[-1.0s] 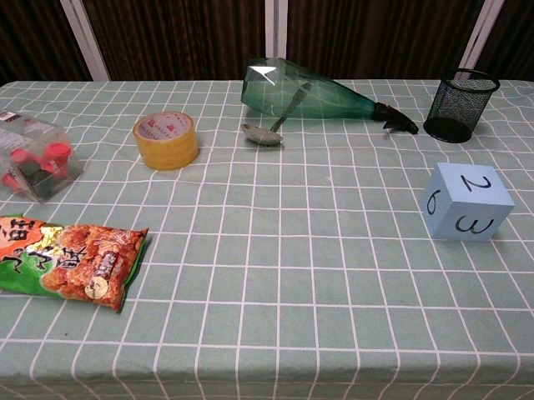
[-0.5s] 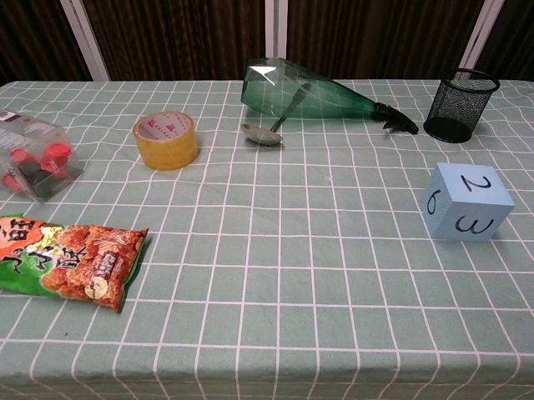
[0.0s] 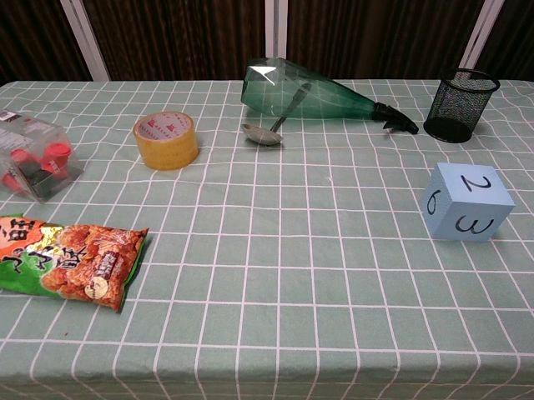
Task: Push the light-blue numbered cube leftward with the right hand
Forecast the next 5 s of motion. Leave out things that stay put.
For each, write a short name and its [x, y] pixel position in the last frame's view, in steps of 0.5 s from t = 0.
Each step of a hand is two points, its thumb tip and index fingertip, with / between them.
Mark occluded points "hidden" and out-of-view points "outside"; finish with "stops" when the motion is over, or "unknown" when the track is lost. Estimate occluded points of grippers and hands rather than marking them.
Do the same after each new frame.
light-blue numbered cube: [466, 202] [466, 202] [463, 202] [449, 198] [429, 199] [417, 206] [403, 212] [396, 222] [416, 232] stops
right five-fingered robot hand: outside outside [532, 222]/[506, 180] [532, 211]/[469, 166] [529, 207]/[434, 162] [503, 205]/[403, 169] [479, 206]/[376, 179] [472, 224]/[362, 203] [493, 240]/[383, 236] [503, 214]/[387, 196] outside

